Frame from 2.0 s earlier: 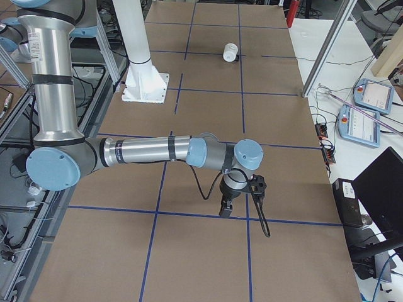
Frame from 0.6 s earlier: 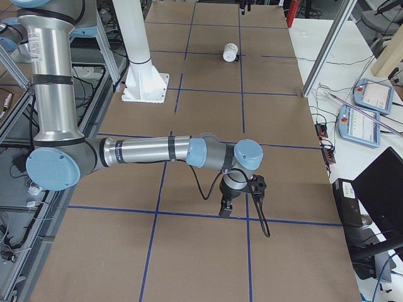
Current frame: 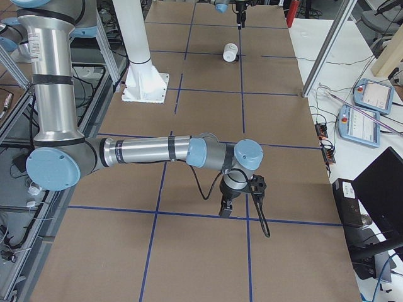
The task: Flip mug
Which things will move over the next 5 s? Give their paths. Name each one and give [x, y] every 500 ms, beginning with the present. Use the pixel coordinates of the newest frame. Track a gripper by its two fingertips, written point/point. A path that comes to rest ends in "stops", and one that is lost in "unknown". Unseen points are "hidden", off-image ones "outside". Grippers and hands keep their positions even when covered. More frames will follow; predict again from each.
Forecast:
robot's left gripper: [240, 30]/[237, 32] [238, 33]/[238, 34] [237, 35]/[237, 34] [234, 40]/[234, 38] [232, 44]/[233, 41] [230, 47]/[231, 44] [229, 50]/[230, 47] stops

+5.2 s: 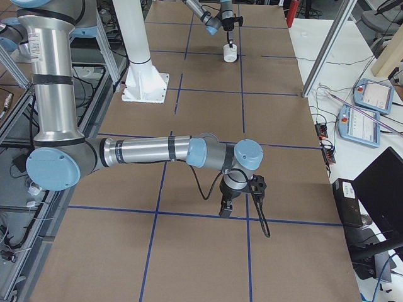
white mug with black handle: [230, 53] [230, 55] [229, 55] [230, 55] [231, 57] [231, 66] [230, 75] [229, 80] [227, 82] [226, 83] [225, 85]
robot's left gripper: [228, 51]/[229, 50] [227, 51]/[227, 51] [227, 51]/[227, 50] [228, 51]/[228, 51] [233, 52]/[233, 52] [235, 63]/[235, 63] [228, 79]/[228, 80] [224, 83]/[224, 83] [223, 84]/[222, 85] stops

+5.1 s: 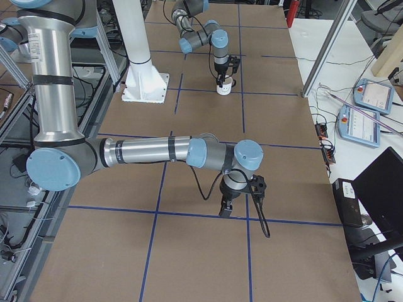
robot's left gripper: [221, 84]/[219, 88] [223, 77]/[218, 87] [231, 62]/[226, 71] [244, 46]/[238, 54] [252, 35]/[245, 43] [251, 23]/[245, 30] [242, 9]/[238, 15] outside/[232, 4] outside/[230, 2] outside/[227, 2] outside/[224, 2]

